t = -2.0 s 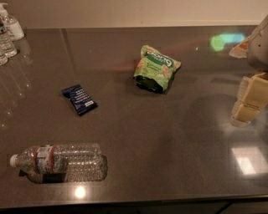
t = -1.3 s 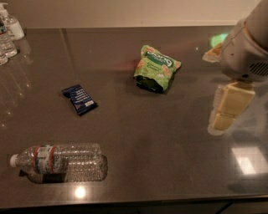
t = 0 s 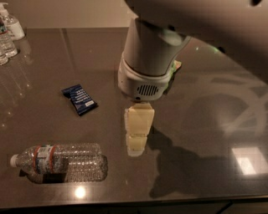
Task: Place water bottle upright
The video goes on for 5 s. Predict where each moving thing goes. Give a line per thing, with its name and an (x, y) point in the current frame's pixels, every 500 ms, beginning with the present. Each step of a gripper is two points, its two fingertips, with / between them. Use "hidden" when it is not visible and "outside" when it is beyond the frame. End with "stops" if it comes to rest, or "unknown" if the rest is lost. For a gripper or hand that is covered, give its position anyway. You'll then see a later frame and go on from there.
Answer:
clear plastic water bottle: (58, 159) (58, 159) (58, 159) (58, 159) (58, 159) (58, 159) (58, 159) (57, 157) (56, 155) (58, 145) (65, 125)
robot gripper: (135, 154)/(125, 77) (116, 161)/(107, 84) (97, 167)/(90, 90) (82, 176)/(78, 101) (68, 183)/(65, 110) (59, 185)/(56, 114) (52, 186)/(49, 120) (52, 180)/(49, 134) (52, 174)/(49, 148) (56, 162)/(54, 137) (65, 140)/(63, 115)

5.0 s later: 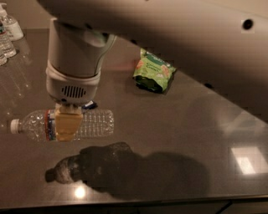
clear plastic water bottle: (65, 125) (71, 105) (73, 92) (81, 89) (90, 91) (100, 94) (108, 98) (111, 102) (113, 106) (115, 109) (116, 110)
robot gripper: (65, 140)/(63, 115) (70, 121)/(68, 95) (70, 108)/(67, 78) (74, 106)/(73, 76) (84, 106)/(83, 77) (96, 108)/(96, 80) (104, 111)/(104, 85) (107, 115)/(108, 90) (110, 118)/(111, 94) (111, 121)/(113, 96) (113, 121)/(114, 97)

